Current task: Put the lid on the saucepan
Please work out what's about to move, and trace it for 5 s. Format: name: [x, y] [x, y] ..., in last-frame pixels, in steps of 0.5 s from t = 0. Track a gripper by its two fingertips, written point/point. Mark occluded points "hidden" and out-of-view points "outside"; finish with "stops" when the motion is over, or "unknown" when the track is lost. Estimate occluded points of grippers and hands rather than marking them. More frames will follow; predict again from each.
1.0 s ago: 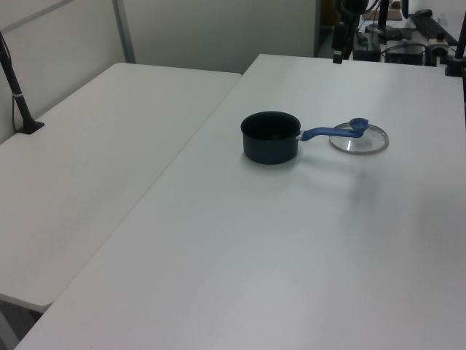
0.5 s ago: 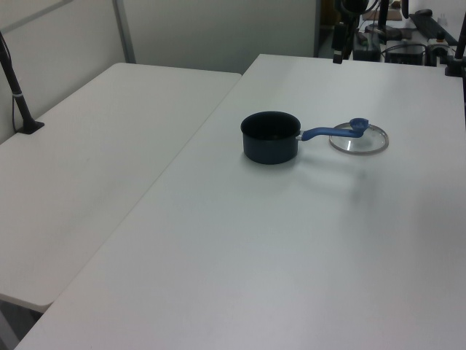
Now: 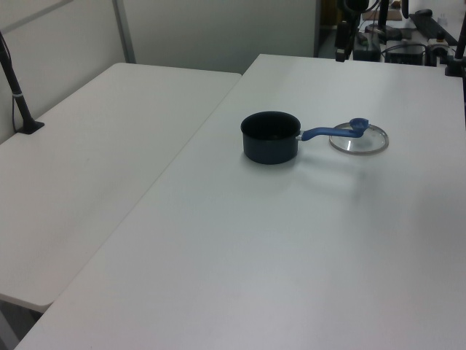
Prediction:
glass lid with blue knob: [359, 137] [359, 137] [359, 137] [359, 137] [357, 136] [345, 93] [312, 85] [286, 105] [270, 117] [268, 122] [271, 124]
gripper: [348, 48]/[340, 62] [369, 61]/[370, 77] [368, 103]/[370, 119] [362, 115]/[363, 130] [357, 124]/[357, 135] [347, 79]/[347, 89] [304, 79]/[296, 88] [285, 96]/[273, 104] [275, 104]/[261, 112] [276, 108]/[262, 116] [279, 96]/[260, 107]

